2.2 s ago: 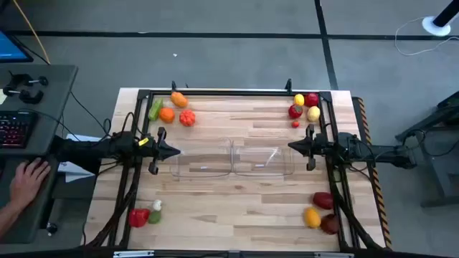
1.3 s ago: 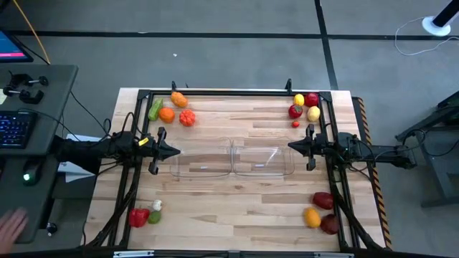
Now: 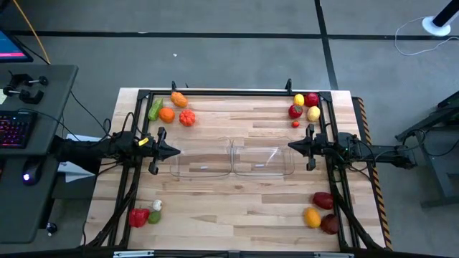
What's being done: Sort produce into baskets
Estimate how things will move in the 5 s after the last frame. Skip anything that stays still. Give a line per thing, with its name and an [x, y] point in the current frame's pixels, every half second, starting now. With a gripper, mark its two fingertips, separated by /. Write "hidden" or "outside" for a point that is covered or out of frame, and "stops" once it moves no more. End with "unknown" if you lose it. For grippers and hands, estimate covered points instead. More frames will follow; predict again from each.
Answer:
robot's right gripper: [288, 144]/[288, 144] [288, 144]/[288, 144] [288, 144]/[288, 144] [288, 144]/[288, 144] [288, 144]/[288, 144] [288, 144]/[288, 144] [370, 109]/[370, 109] [294, 111]/[294, 111] [295, 96]/[295, 96] [287, 106]/[300, 108] [290, 106]/[305, 109]

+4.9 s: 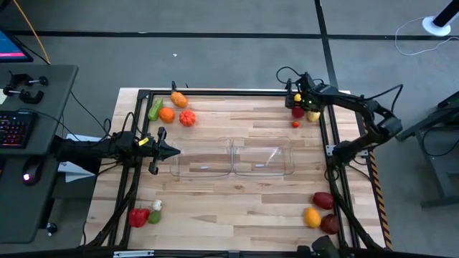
red tomato: [298, 111] [296, 114] [295, 114] [293, 114] [293, 115] [285, 108] [278, 131] [271, 154] [255, 163] [252, 156] [256, 151]
robot's right gripper: [290, 106]/[305, 109] [290, 108]/[305, 111] [288, 112]/[303, 114] [285, 115]/[300, 116] [285, 114]/[299, 115] [275, 112]/[283, 109] [269, 160]/[272, 152] [267, 159]/[270, 149] [267, 141]/[272, 127] [295, 99]/[312, 94] [300, 121]/[316, 126]

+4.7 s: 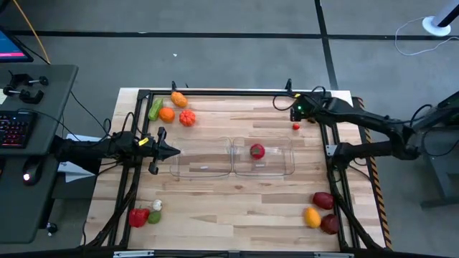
small strawberry: [296, 126] [296, 126] [296, 126] [296, 126] hidden [274, 153] [279, 163] [281, 171] stops
robot's right gripper: [299, 114]/[315, 115] [292, 122]/[307, 126] [289, 126]/[304, 129] [290, 124]/[303, 126] [292, 123]/[295, 123] [269, 130]/[270, 129] [265, 155]/[267, 150] [283, 100]/[296, 96] [301, 84]/[312, 90] [300, 79]/[308, 87] [290, 84]/[304, 91]

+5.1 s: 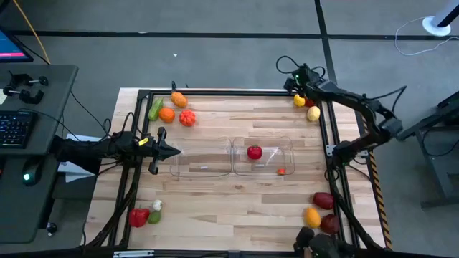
red tomato: [311, 100] [311, 100] [311, 100] [311, 104] [312, 123] [314, 136] [316, 142] [313, 143] stops
pale yellow potato: [313, 113] [313, 113] [313, 113] [313, 115] [308, 137] [300, 152] [297, 155] stops
robot's right gripper: [293, 86]/[308, 92] [306, 90]/[321, 98] [307, 90]/[321, 99] [311, 98]/[320, 110] [307, 103]/[317, 113] [305, 101]/[323, 103] [307, 126]/[325, 127] [304, 136]/[320, 135] [304, 139]/[320, 135] [302, 145]/[318, 142] [303, 144]/[320, 141]

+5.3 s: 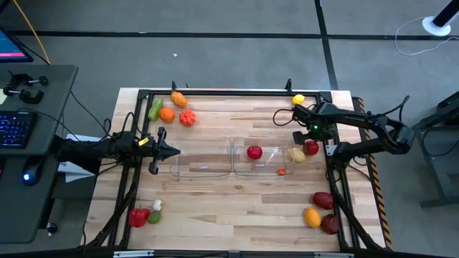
red tomato: [311, 148] [310, 148] [310, 150] [310, 154] [309, 158] [313, 161] [320, 164] stops
robot's right gripper: [303, 144]/[320, 141] [301, 147]/[317, 145] [304, 147]/[318, 145] [302, 151]/[315, 148] [301, 158]/[314, 153] [306, 159]/[314, 156] [313, 149]/[316, 147] [314, 163]/[322, 154] [316, 166]/[322, 154] stops

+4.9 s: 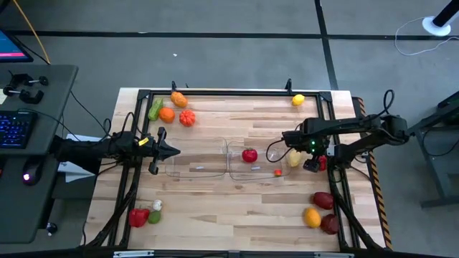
red tomato: [250, 156] [250, 156] [250, 156] [250, 156] [250, 156] [249, 156] [249, 156] [250, 155] [268, 162] [272, 163] [270, 160]

